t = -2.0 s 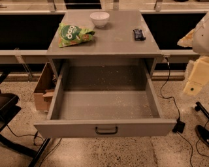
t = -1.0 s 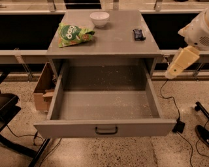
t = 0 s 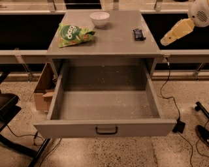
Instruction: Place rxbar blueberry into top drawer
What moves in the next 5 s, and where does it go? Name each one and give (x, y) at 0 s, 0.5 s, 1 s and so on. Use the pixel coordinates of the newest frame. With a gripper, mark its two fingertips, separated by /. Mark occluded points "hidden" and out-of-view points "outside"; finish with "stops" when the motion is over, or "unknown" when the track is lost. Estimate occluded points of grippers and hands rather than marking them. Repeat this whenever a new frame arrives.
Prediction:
robot gripper with yellow fingers: (163, 43)/(163, 40) (155, 38)/(155, 35) (148, 36)/(148, 33) (142, 34)/(142, 32) (135, 33)/(136, 30) (134, 35)/(134, 32) (132, 37)/(133, 33) (130, 37)/(132, 33) (129, 38)/(130, 34) stops

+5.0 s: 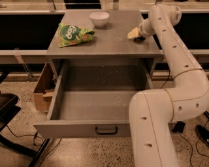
dark blue rxbar snack bar: (139, 35) (136, 35) (136, 35) (136, 33) (137, 26) (146, 28) (162, 28) (172, 24) (170, 37) (154, 57) (139, 77)
robot gripper with yellow fingers: (129, 38)/(130, 34) (130, 37)/(130, 34) (130, 37)/(131, 34) (131, 34)/(131, 32) (132, 28)/(133, 25) (142, 30)/(142, 26) (155, 31)/(155, 27) (165, 27)/(165, 23) (164, 40)/(164, 36) (149, 60)/(149, 56) (135, 80)/(134, 77)

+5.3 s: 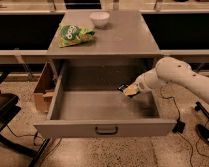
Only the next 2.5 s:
dark blue rxbar snack bar: (128, 91) (128, 91) (129, 97) (129, 103) stops
robot gripper with yellow fingers: (125, 94)/(125, 91) (125, 94)/(125, 91) (123, 95)/(125, 90) (120, 97)/(126, 88) (122, 89)/(128, 80) (125, 80)/(129, 72)

